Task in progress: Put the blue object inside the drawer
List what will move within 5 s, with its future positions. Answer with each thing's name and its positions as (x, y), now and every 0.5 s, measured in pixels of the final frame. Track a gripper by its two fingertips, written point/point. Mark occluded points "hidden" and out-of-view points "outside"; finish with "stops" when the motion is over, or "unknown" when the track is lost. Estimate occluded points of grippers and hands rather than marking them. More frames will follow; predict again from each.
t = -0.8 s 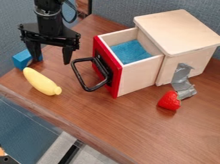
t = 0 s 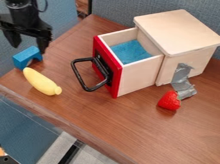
blue arch block: (27, 58) (27, 58) (27, 58) (27, 58) (28, 58) (27, 58) (26, 56) (25, 40) (34, 19) (68, 17) (95, 27)
black robot gripper: (15, 47)/(42, 53) (15, 42)/(36, 50) (15, 43)/(33, 52) (15, 47)/(32, 57) (14, 51)/(31, 62) (13, 55)/(29, 65) (13, 55)/(28, 64) (13, 40)/(29, 48) (21, 19)/(38, 27) (54, 17)/(73, 26) (84, 28)/(104, 35)

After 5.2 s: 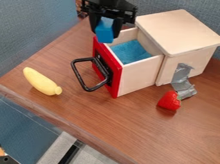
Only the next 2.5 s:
blue arch block: (105, 30) (118, 27) (125, 29) (125, 40) (124, 50) (127, 54)
black robot gripper: (94, 33)/(115, 38) (107, 31)/(128, 34) (114, 35)/(134, 37) (113, 43)/(134, 44) (101, 42)/(125, 44) (80, 31)/(108, 35)

